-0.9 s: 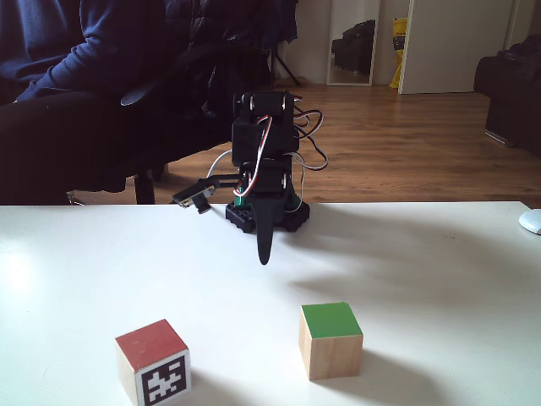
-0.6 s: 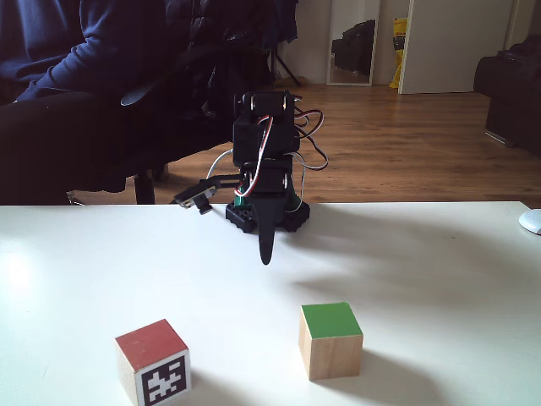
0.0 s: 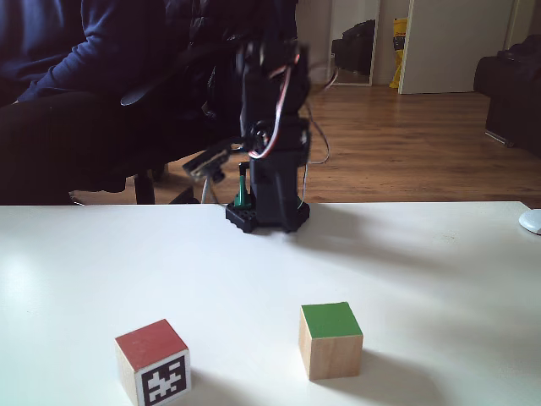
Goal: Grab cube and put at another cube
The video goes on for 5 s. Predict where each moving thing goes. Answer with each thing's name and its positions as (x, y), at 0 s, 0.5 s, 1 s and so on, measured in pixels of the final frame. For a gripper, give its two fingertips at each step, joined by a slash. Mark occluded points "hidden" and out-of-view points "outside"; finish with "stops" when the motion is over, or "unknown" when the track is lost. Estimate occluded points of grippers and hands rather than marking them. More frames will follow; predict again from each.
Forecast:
wooden cube with green top: (330, 341) (330, 341) (330, 341) (323, 325) (315, 310) (297, 297) (234, 296) (172, 295) (147, 302) (146, 314) (145, 319)
black gripper: (288, 231)/(285, 222) (320, 282)/(305, 263) (341, 327)/(318, 293) (333, 323)/(314, 292) (326, 319)/(310, 290) (307, 316)/(297, 288) (238, 315)/(245, 286) (169, 313)/(194, 284) (144, 314)/(177, 284) (148, 315)/(184, 285) (174, 305)/(204, 280)

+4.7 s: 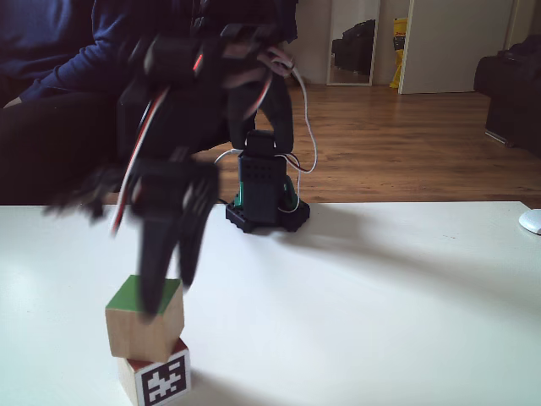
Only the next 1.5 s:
black gripper: (150, 316)/(187, 286) (191, 298)/(216, 276) (232, 280)/(245, 266) (274, 262)/(274, 255)

